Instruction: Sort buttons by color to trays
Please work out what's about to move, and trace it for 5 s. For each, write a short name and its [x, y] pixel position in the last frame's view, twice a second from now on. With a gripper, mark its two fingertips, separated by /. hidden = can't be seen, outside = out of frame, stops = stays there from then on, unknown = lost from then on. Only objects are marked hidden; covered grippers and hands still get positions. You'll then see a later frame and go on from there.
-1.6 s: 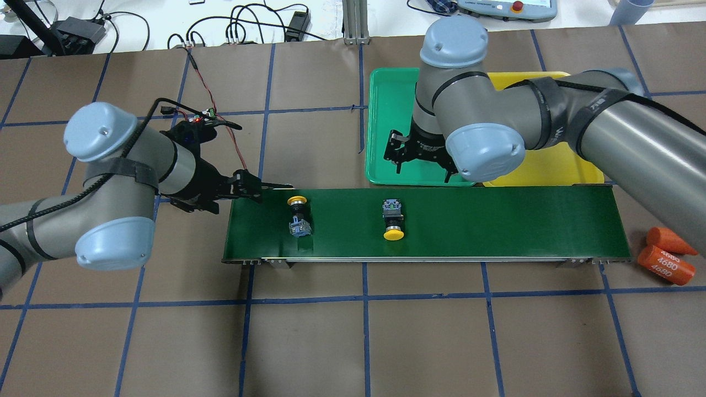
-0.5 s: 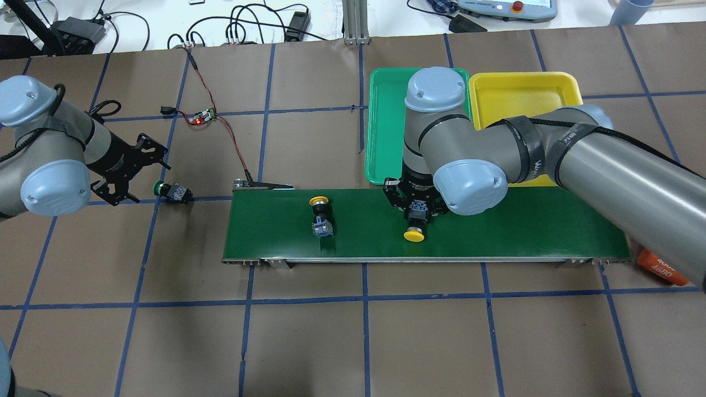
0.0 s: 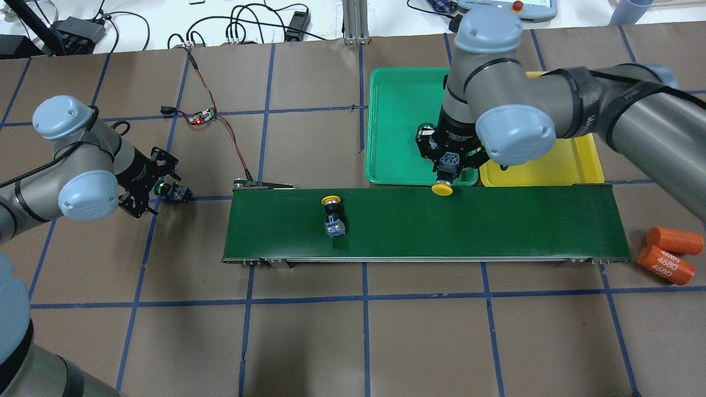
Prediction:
yellow push button: [446, 175] [511, 152] [555, 137] [552, 142] [548, 146] [548, 146] [548, 146] hidden hidden hidden hidden
yellow push button: [333, 216] [343, 216] [354, 216] [363, 216] [374, 216] [382, 216] [394, 216] [403, 216] [412, 216] [420, 216] [431, 216]
green push button: [173, 192] [170, 194] [166, 193] [164, 188] [183, 183] [220, 203] [235, 213] [249, 214] [263, 213] [272, 212] [283, 212]
robot's left gripper: [156, 212]/[177, 181] [163, 214]/[184, 184] [172, 207]/[183, 192] [163, 199]/[177, 186] [185, 188]/[203, 183] [220, 208]/[240, 207] [232, 217]/[252, 217] [247, 221]/[266, 221] [254, 215]/[285, 215] [236, 169]/[281, 171] [181, 164]/[230, 158]
robot's right gripper: [441, 167]/[460, 171] [525, 133]/[544, 135] [546, 133]/[564, 134] [543, 133]/[574, 135] [545, 125]/[589, 127] [545, 133]/[594, 136] [529, 158]/[579, 163] [497, 172]/[546, 179] [452, 186]/[500, 195] [424, 194]/[468, 203] [413, 205]/[456, 214]

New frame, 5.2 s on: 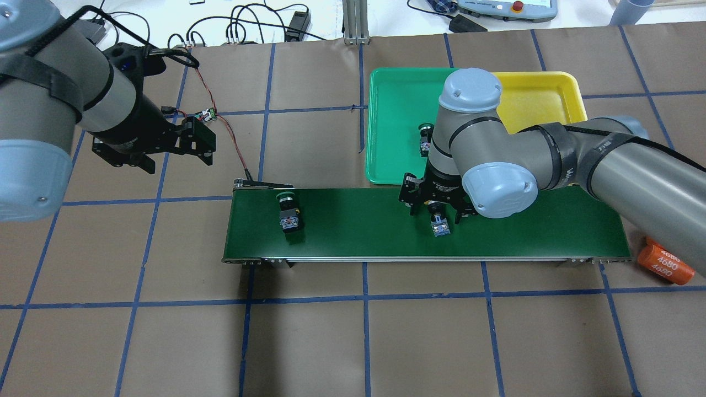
yellow push button: [438, 216] [441, 211] [470, 171] [523, 139] [529, 129] [525, 130] [521, 131] [518, 131] hidden hidden hidden
green push button: [288, 212] [298, 212] [309, 212] [319, 212] [329, 212] [339, 212] [349, 212] [360, 212] [370, 212] [380, 212] [390, 212]
robot's left gripper: [159, 167]/[211, 159] [133, 144]/[189, 133] [141, 131]/[201, 128] [104, 126]/[167, 119] [112, 122]/[171, 112] [133, 104]/[192, 100] [151, 107]/[210, 106] [149, 94]/[207, 94] [153, 101]/[210, 96] stops
robot's right gripper: [415, 211]/[456, 219] [433, 213]/[449, 216] [461, 174]/[476, 176] [518, 140]/[533, 141] [520, 131]/[534, 131] [515, 131]/[542, 132] [517, 121]/[560, 122] [502, 146]/[552, 147] [499, 176]/[550, 178] [489, 189]/[540, 192] [448, 192]/[497, 196]

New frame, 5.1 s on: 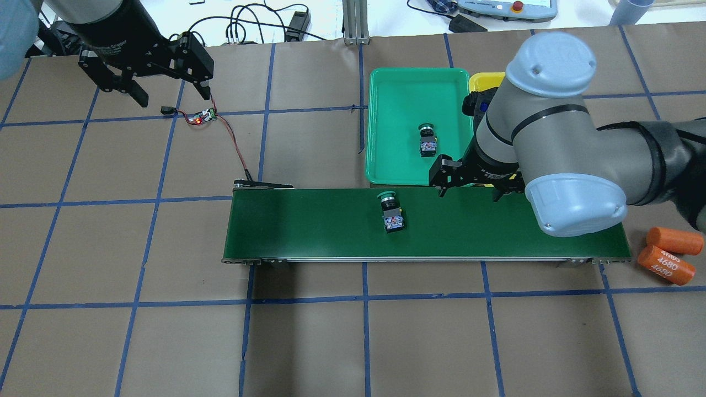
green push button: [392, 212] [402, 212] [411, 211] [420, 210] [437, 156] [451, 126] [449, 119] [443, 124] stops
robot's right gripper: [443, 192]/[491, 197] [404, 196]/[448, 202] [396, 207]/[438, 212] [413, 208]/[431, 210] [428, 155]/[446, 158] [448, 122]/[465, 124] [440, 115]/[463, 119] [440, 113]/[479, 119] [459, 122]/[507, 128] [472, 152]/[528, 156] [487, 160]/[547, 165]

